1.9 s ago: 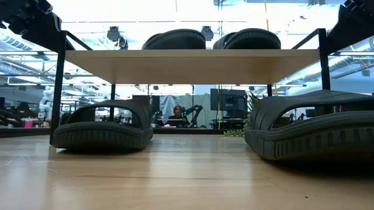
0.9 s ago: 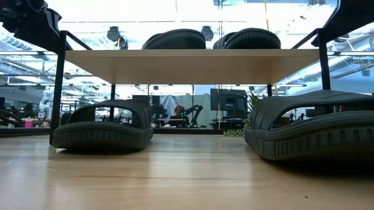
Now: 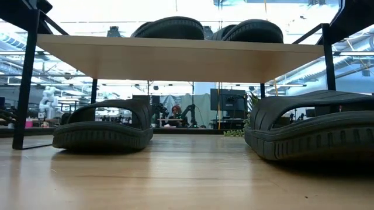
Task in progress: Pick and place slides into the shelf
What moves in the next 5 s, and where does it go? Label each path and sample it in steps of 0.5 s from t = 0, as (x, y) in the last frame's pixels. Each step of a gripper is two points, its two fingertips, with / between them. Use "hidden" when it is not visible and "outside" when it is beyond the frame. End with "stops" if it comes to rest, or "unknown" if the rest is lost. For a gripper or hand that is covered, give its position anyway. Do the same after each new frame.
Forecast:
black slide sandal: (168, 32) (169, 25) (169, 21) stops
black slide sandal: (248, 34) (254, 27) (258, 22) (253, 23) stops
left gripper: (54, 36)/(46, 39) (46, 30)/(37, 33) (40, 27)/(31, 29) (38, 29)/(29, 32) (31, 22)/(20, 26) (29, 11)/(13, 20) (28, 2)/(8, 15) outside outside outside outside
right gripper: (316, 45)/(323, 47) (328, 37)/(336, 40) (336, 32)/(345, 35) (330, 33)/(338, 37) (334, 34)/(342, 38) (342, 40)/(348, 46) (348, 46)/(353, 52) outside outside (338, 50)/(347, 57) (325, 63)/(331, 70)

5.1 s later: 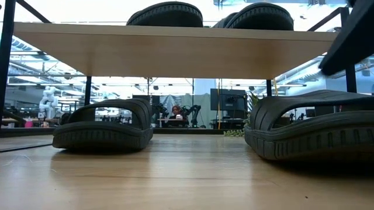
wooden shelf with black metal frame: (178, 59) (178, 59) (178, 60) (178, 60) (178, 60) (178, 60) (174, 61) (172, 62) stops
black slide sandal: (320, 127) (321, 126) (321, 130) (312, 113) (290, 108) (267, 118) (266, 125) (266, 128) stops
black slide sandal: (254, 22) (254, 22) (254, 22) (253, 22) (253, 22) (253, 22) (249, 26) (246, 28) stops
right gripper: (320, 67)/(326, 74) (308, 86)/(334, 101) (298, 105)/(320, 116) (287, 90)/(299, 97) (265, 83)/(278, 89) (244, 96)/(258, 100) (256, 75)/(276, 84) (263, 62)/(286, 74) outside (312, 25)/(321, 24) (313, 37)/(327, 38)

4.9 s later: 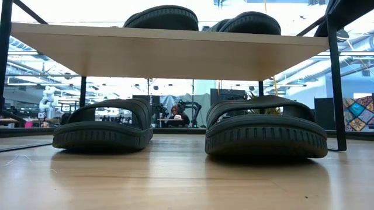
wooden shelf with black metal frame: (171, 61) (168, 60) (168, 60) (183, 48) (187, 48) (191, 47) stops
black slide sandal: (161, 23) (155, 21) (157, 21) (164, 2) stops
black slide sandal: (245, 27) (242, 25) (243, 25) (266, 4) (269, 2) (272, 1) stops
left gripper: outside outside (19, 24)/(8, 27) (14, 12)/(2, 15) outside outside outside (14, 7)/(5, 12) outside outside outside
right gripper: (313, 37)/(328, 38) (311, 34)/(321, 37) (313, 35)/(322, 38) (350, 13)/(361, 16) outside outside outside outside outside outside outside

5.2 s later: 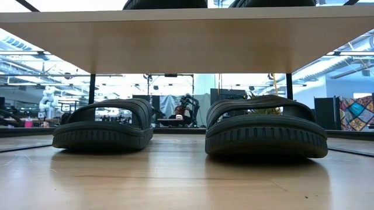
left gripper: outside outside (83, 6)/(77, 11) (64, 11)/(59, 16) (53, 13)/(48, 17) (44, 12)/(40, 17) (44, 7)/(40, 13) (46, 5)/(42, 11) (46, 5)/(42, 11) stops
right gripper: outside outside (317, 3)/(323, 8) (324, 6)/(330, 11) (336, 6)/(341, 11) (340, 4)/(344, 10) stops

